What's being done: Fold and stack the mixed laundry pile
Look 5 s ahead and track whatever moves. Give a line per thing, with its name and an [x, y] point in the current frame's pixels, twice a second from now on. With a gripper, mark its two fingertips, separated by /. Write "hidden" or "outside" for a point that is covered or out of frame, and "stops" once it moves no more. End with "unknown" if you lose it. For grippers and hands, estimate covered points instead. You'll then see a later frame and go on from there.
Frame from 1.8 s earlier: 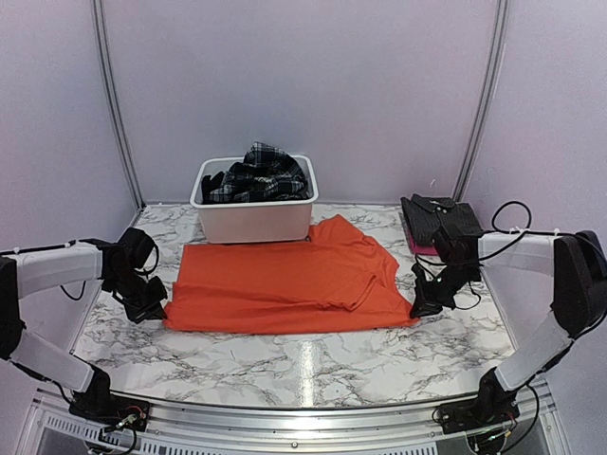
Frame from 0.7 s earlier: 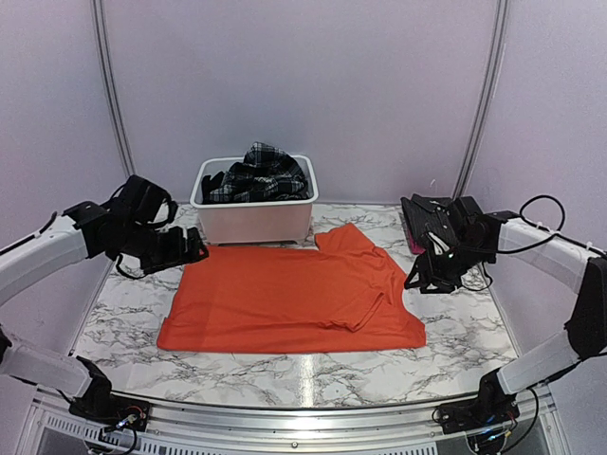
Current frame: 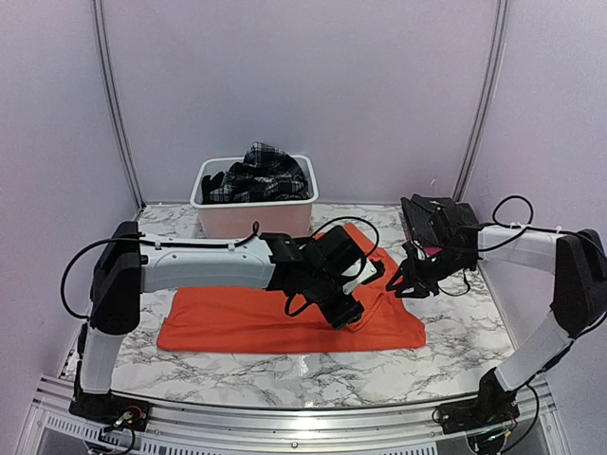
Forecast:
orange t-shirt: [296, 298] [296, 298] [296, 298] [296, 298] [296, 298] [296, 298] [296, 298] [296, 298] [296, 300] [298, 321] [298, 327]
robot's left gripper: [343, 297]/[358, 320] [350, 313]/[357, 327] [327, 302]/[327, 302] [322, 303]/[322, 303] [317, 305]/[317, 305] [314, 304]/[314, 304] [304, 298]/[308, 300] [215, 281]/[248, 282] [207, 315]/[234, 311] [208, 351]/[232, 344] [169, 333]/[202, 322]
robot's right gripper: [386, 288]/[394, 294] [385, 291]/[393, 297] [377, 282]/[385, 288] [364, 285]/[374, 291] [357, 275]/[365, 278] [357, 279]/[357, 279] [356, 277]/[358, 278] [372, 262]/[385, 266] [372, 310]/[385, 315] [382, 332]/[394, 338] [386, 323]/[401, 328]

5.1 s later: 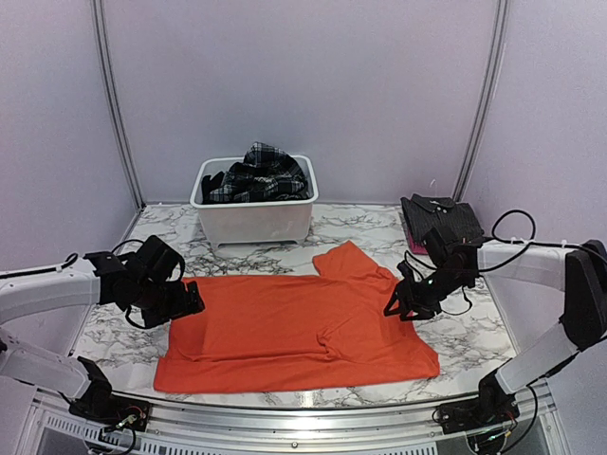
robot's left gripper: [169, 318]/[203, 306] [170, 276]/[190, 271] [178, 281]/[193, 279] [177, 279]/[189, 278] [179, 275]/[186, 274] [185, 270]/[185, 270] [178, 252]/[178, 252] [166, 270]/[166, 270] [167, 309]/[167, 309] [171, 315]/[171, 315] [170, 296]/[170, 296]
robot's right gripper: [386, 312]/[401, 317] [381, 250]/[394, 254] [366, 246]/[377, 248] [356, 253]/[363, 253] [362, 250]/[362, 250] [363, 247]/[363, 247] [373, 235]/[373, 235] [383, 257]/[383, 257] [392, 303]/[392, 303] [387, 306]/[387, 306] [391, 276]/[391, 276]

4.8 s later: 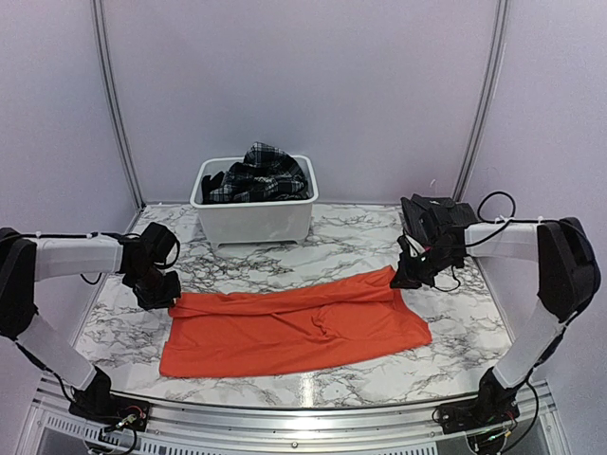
robot's left gripper: [172, 304]/[172, 304] [165, 303]/[169, 302] [159, 283]/[183, 280] [230, 276]/[251, 278] [235, 275]/[255, 277] [234, 275]/[254, 278] [244, 272]/[264, 277] [328, 296]/[343, 315] [340, 310]/[352, 329] [340, 316]/[340, 316] [324, 321]/[326, 326]
robot's right gripper: [391, 284]/[391, 284] [392, 303]/[392, 303] [391, 295]/[404, 298] [360, 279]/[370, 281] [348, 292]/[359, 294] [352, 309]/[358, 311] [365, 284]/[372, 286] [387, 292]/[398, 294] [382, 298]/[392, 301] [385, 292]/[385, 292] [388, 329]/[389, 329]

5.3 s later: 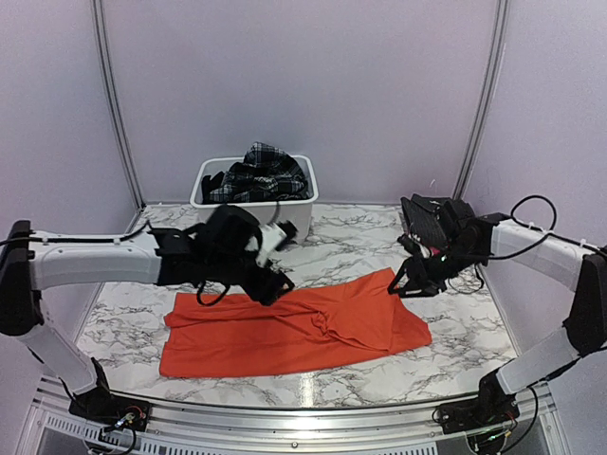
orange t-shirt: [294, 328] [294, 328] [294, 328] [294, 328] [295, 318] [295, 314] [295, 314] [295, 314] [300, 318] stops
robot's left gripper: [272, 267]/[293, 288] [177, 250]/[207, 238] [169, 291]/[189, 279] [176, 299]/[185, 293] [175, 288]/[175, 288] [165, 280]/[181, 270] [184, 286]/[198, 282] [199, 304]/[211, 302] [188, 311]/[203, 310] [209, 288]/[226, 289] [210, 311]/[225, 313]
robot's right gripper: [389, 291]/[400, 295] [387, 257]/[396, 261] [385, 269]/[392, 273] [389, 275]/[389, 275] [403, 269]/[403, 269] [401, 252]/[413, 259] [343, 255]/[352, 257] [312, 283]/[319, 282] [327, 308]/[333, 307] [346, 295]/[359, 293] [369, 305]/[383, 308]

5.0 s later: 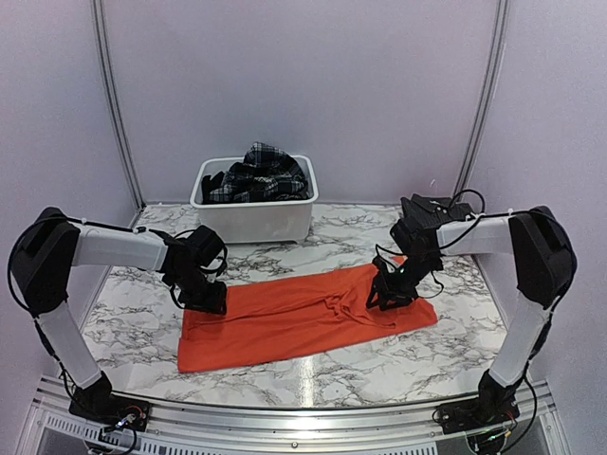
orange t-shirt: [303, 317] [302, 309] [299, 309] [313, 311] [317, 312] [328, 309] [343, 304] stops
robot's left gripper: [210, 311]/[225, 313] [235, 315]/[253, 318] [244, 306]/[258, 313] [261, 332]/[274, 340] [280, 322]/[294, 329] [272, 333]/[283, 341] [308, 334]/[323, 341] [310, 345]/[317, 351] [312, 380]/[318, 385] [286, 341]/[324, 362] [258, 364]/[287, 370]
robot's right gripper: [369, 305]/[383, 308] [372, 251]/[386, 252] [385, 290]/[399, 290] [372, 256]/[383, 256] [371, 245]/[384, 245] [360, 265]/[371, 266] [367, 243]/[378, 244] [337, 263]/[349, 263] [327, 275]/[337, 276] [336, 251]/[350, 254] [379, 325]/[393, 329]

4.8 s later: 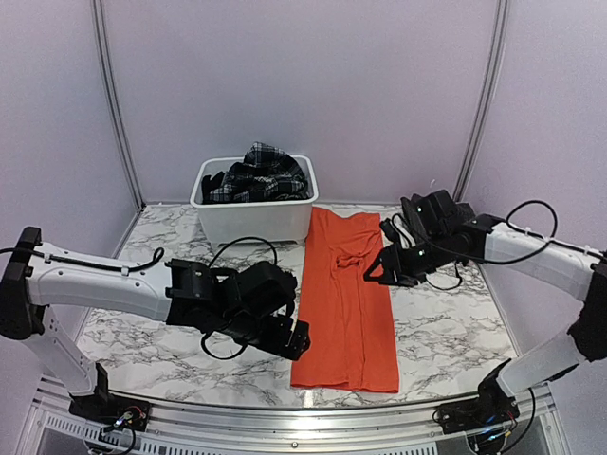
orange t-shirt: [346, 301] [346, 301] [346, 301] [346, 301] [345, 302] [344, 308] [345, 289] [345, 279] [345, 275] stops
robot's left gripper: [269, 335]/[309, 347] [271, 375]/[290, 377] [282, 383]/[297, 384] [289, 387]/[302, 388] [300, 389]/[300, 389] [304, 386]/[304, 386] [312, 315]/[312, 315] [312, 279]/[312, 279] [314, 266]/[314, 266] [296, 263]/[320, 262] [295, 285]/[309, 289]
robot's right gripper: [364, 277]/[377, 280] [385, 362]/[398, 365] [390, 384]/[401, 387] [383, 386]/[390, 388] [381, 390]/[381, 390] [372, 381]/[372, 381] [379, 316]/[379, 316] [381, 279]/[381, 279] [378, 263]/[378, 263] [377, 245]/[389, 250] [372, 300]/[381, 303]

